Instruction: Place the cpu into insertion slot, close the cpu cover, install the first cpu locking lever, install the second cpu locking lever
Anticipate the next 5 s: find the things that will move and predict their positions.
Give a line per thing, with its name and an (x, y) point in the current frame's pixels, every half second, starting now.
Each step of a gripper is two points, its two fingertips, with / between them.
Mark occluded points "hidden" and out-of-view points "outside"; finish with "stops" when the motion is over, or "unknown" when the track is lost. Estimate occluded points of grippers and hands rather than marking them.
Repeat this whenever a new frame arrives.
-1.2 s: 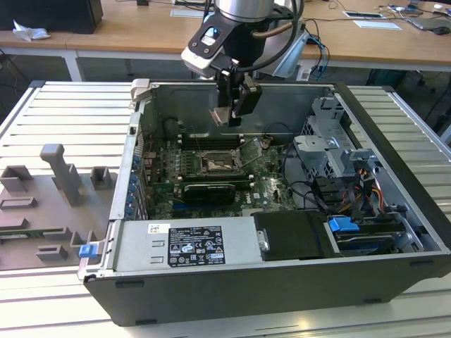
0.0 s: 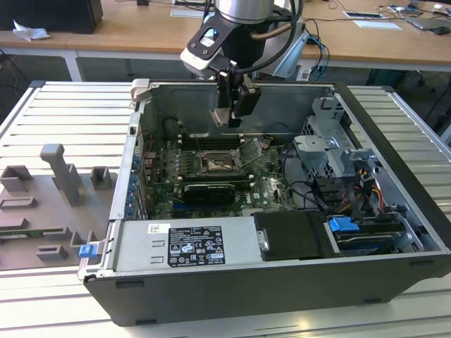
square silver cpu: (225, 117) (225, 118) (225, 120) (225, 122) (225, 123) (225, 124) (225, 125) (225, 126) stops
gripper: (232, 128)/(224, 112) (232, 128)/(224, 112) (232, 130)/(224, 113) (232, 132)/(224, 116) (232, 134)/(224, 118) (232, 135)/(224, 118) (232, 135)/(224, 119) (231, 136)/(224, 120) stops

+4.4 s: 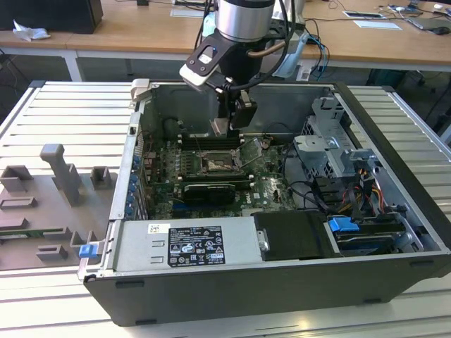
square silver cpu: (225, 127) (225, 128) (225, 130) (225, 132) (224, 133) (224, 136) (224, 138) (224, 140) (224, 141) stops
gripper: (231, 138)/(224, 122) (231, 139)/(224, 123) (231, 141)/(224, 125) (231, 143)/(224, 127) (231, 145)/(224, 128) (230, 147)/(225, 130) (230, 150)/(226, 134) (229, 153)/(225, 136) stops

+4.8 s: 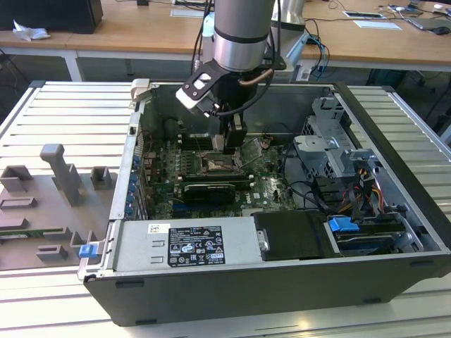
square silver cpu: (223, 143) (223, 145) (223, 147) (223, 149) (223, 150) (222, 152) (222, 154) (222, 155) stops
gripper: (229, 154)/(225, 138) (229, 155)/(225, 139) (228, 157)/(225, 141) (228, 161)/(225, 144) (228, 162)/(224, 146) (227, 164)/(225, 147) (227, 165)/(224, 149) (226, 167)/(224, 151) (226, 165)/(223, 149) (225, 167)/(223, 151) (223, 168)/(221, 153)

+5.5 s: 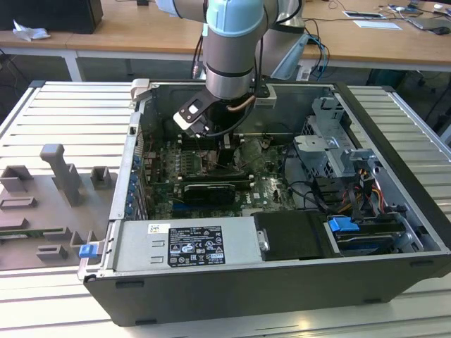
gripper: (222, 168)/(220, 154) (222, 170)/(220, 155) (222, 171)/(220, 156) (222, 171)/(220, 156) (222, 172)/(220, 155) (222, 171)/(220, 154) (221, 170)/(220, 153) (222, 167)/(220, 150) (222, 166)/(220, 149) (221, 163)/(220, 155) (221, 159)/(221, 158)

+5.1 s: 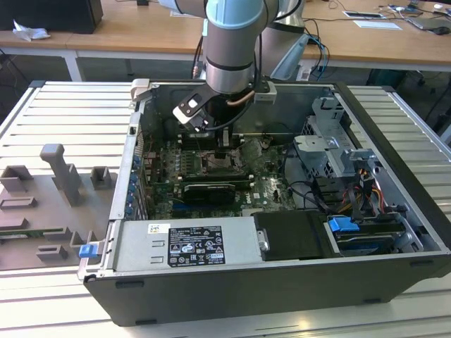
gripper: (221, 158)/(221, 158) (221, 158)/(221, 158) (221, 157)/(221, 157) (221, 157)/(221, 156) (221, 156)/(221, 156) (221, 154)/(221, 154) (221, 152)/(221, 152) (221, 150)/(221, 149) (221, 147)/(221, 147) stops

